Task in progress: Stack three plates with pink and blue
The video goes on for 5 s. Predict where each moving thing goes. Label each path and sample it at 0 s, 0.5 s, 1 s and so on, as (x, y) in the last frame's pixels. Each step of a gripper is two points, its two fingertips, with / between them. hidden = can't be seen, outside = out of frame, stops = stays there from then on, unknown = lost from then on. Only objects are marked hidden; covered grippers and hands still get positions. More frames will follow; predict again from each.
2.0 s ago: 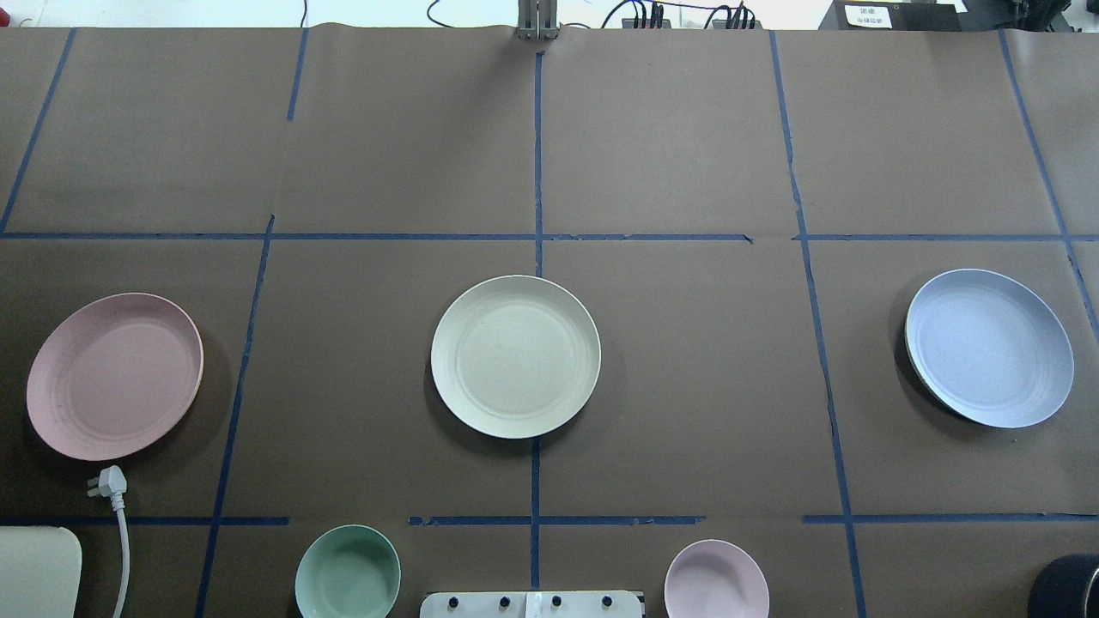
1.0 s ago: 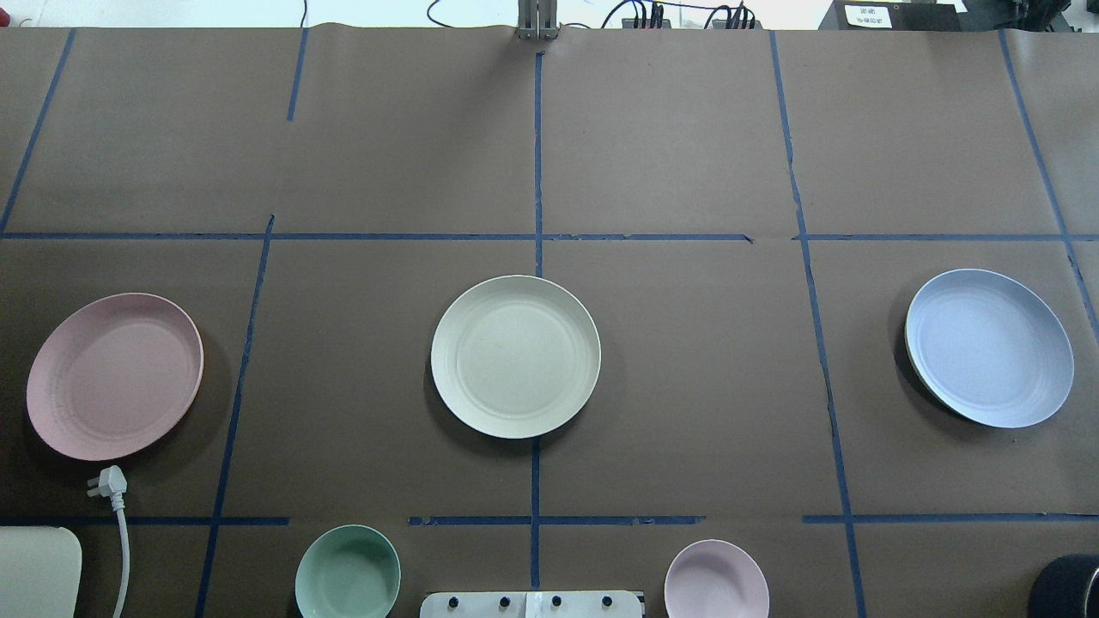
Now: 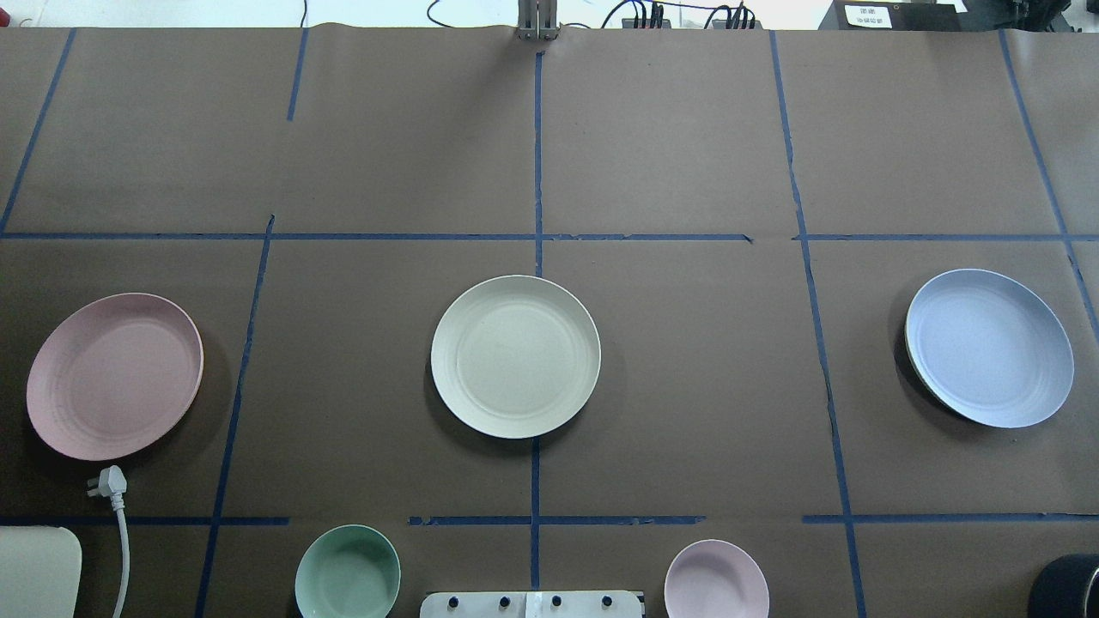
pink plate: (115, 376) (115, 376) (115, 376) (118, 374) (139, 363) (157, 320) (278, 280) (416, 296) (498, 347) (509, 353) (514, 353)
robot's left gripper: outside outside/(49, 326) (21, 362)/(85, 354) (38, 366)/(83, 360) (65, 368)/(70, 367) (52, 337)/(55, 336) (175, 277)/(177, 276) (346, 320)/(349, 319) (411, 377)/(414, 375) (419, 386)/(424, 384) (394, 390)/(440, 365)

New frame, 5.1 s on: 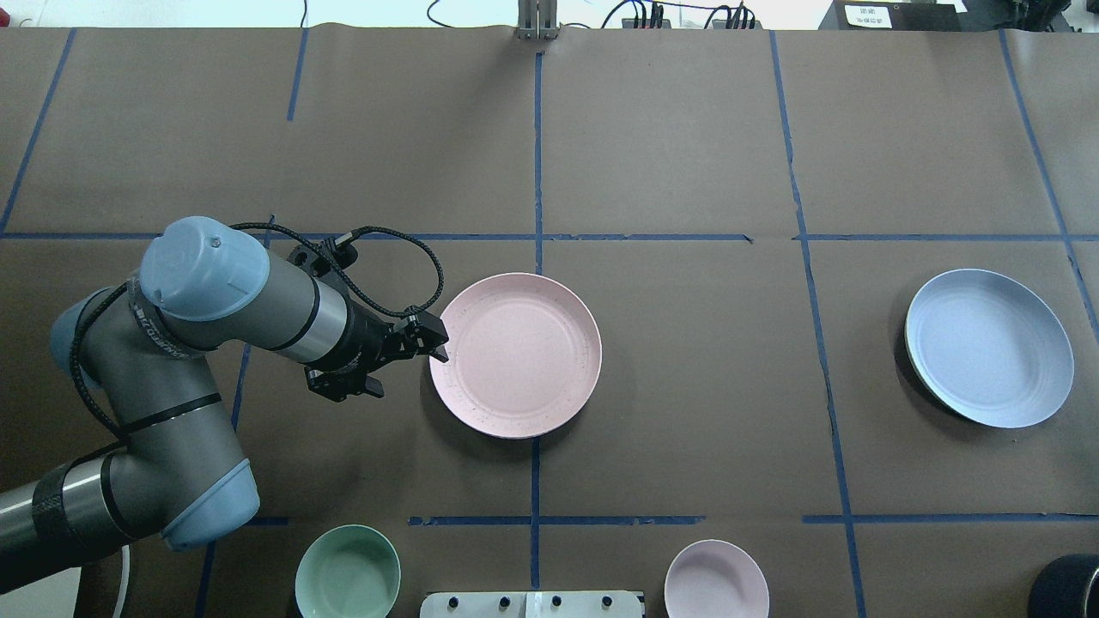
blue plate: (989, 347) (989, 347) (989, 347) (992, 347) (999, 347) (991, 354) (975, 311) (932, 230) (783, 198) (603, 255) (533, 316)
robot's left gripper: (386, 387)/(439, 359) (334, 361)/(400, 330) (288, 354)/(359, 327) (272, 347)/(343, 319) (268, 343)/(340, 314) (261, 339)/(332, 311) (199, 330)/(273, 308) (43, 288)/(123, 288) outside outside outside
robot's right gripper: outside outside (1067, 324)/outside (1049, 345)/outside (1050, 359)/(1081, 359) (1051, 351)/(1058, 351) (1056, 312)/(1059, 312) (1019, 219)/(1022, 219) (869, 190)/(872, 191) (686, 261)/(689, 262) (617, 320)/(620, 321)

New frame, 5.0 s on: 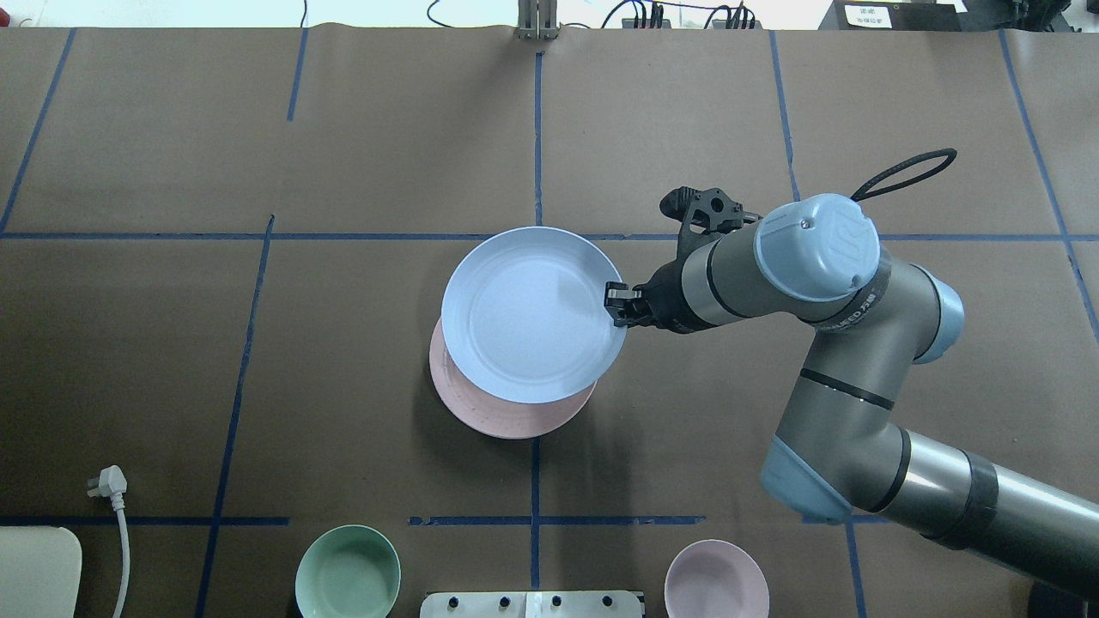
blue plate: (534, 314) (520, 332) (517, 341) (516, 349) stops
robot's right gripper: (619, 317)/(622, 318) (604, 336)/(607, 336) (589, 335)/(601, 337) (589, 312)/(644, 323) (705, 265)/(772, 260) (873, 223)/(939, 212) (1062, 205)/outside outside outside outside outside

